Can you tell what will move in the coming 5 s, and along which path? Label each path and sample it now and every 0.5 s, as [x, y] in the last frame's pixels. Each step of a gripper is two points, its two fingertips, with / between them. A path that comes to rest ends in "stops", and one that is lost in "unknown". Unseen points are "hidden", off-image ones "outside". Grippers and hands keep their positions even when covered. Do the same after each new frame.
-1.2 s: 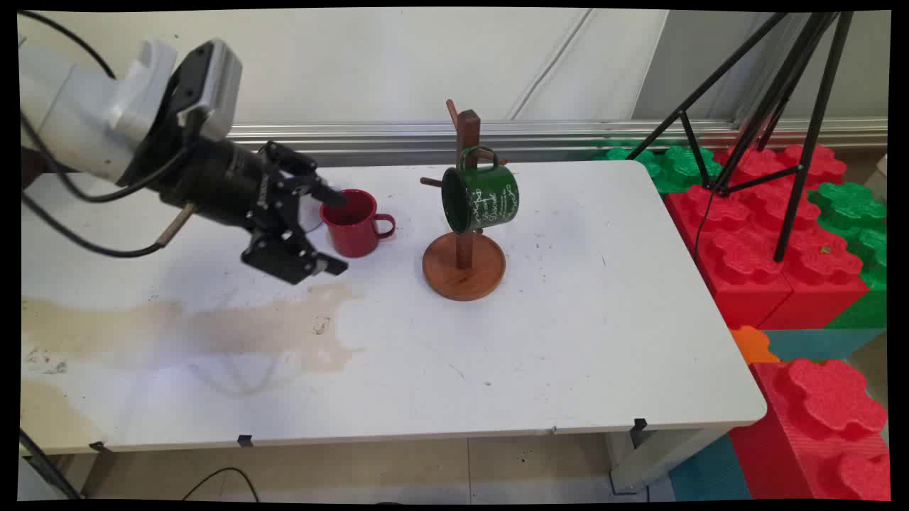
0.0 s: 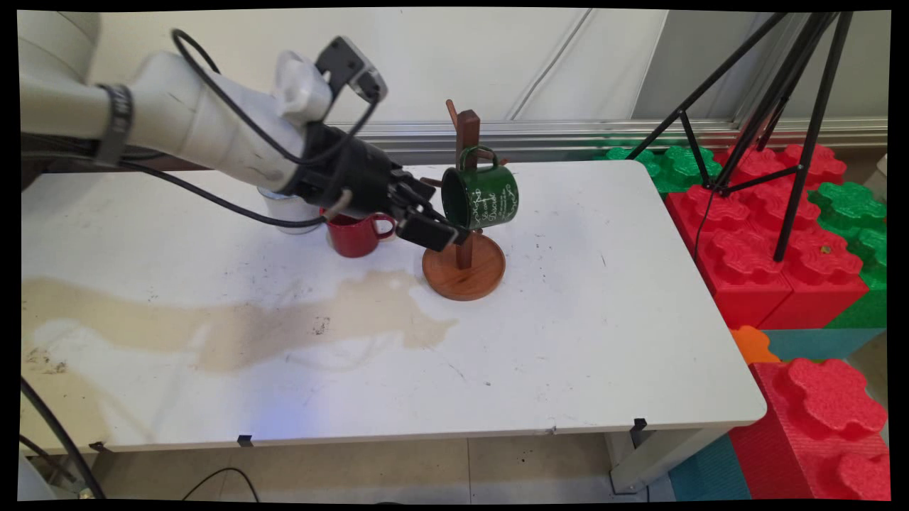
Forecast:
green patterned mug: [480, 194] [480, 194] [480, 194] [481, 194] [481, 193] [486, 187] [496, 187] [493, 202] [469, 220] [419, 230] [330, 235]
robot gripper: [467, 236]/[449, 187] [494, 240]/[472, 194] [510, 237]/[486, 197] [507, 228]/[490, 204] [499, 219]/[493, 209] [505, 212]/[501, 203] [511, 216]/[508, 207] [501, 236]/[499, 228] [470, 258]/[470, 250] [412, 268]/[414, 259] [317, 270]/[320, 262]

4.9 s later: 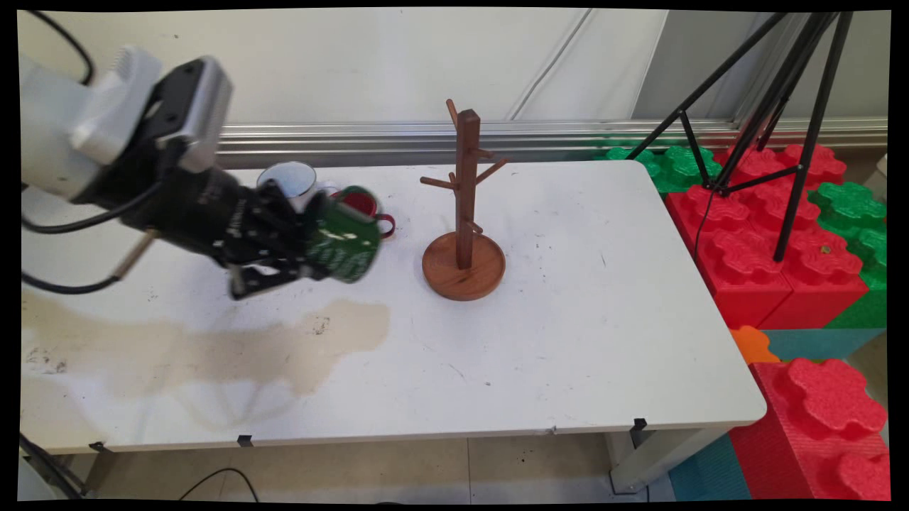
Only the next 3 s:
green patterned mug: [339, 236] [275, 230] [251, 222] [238, 224] [225, 229] [227, 240] [231, 247]
robot gripper: [327, 271]/[330, 263] [262, 264]/[264, 257] [239, 254]/[241, 247] [228, 254]/[231, 247] [217, 255]/[220, 250] [219, 264]/[222, 258] [222, 269]/[225, 263]

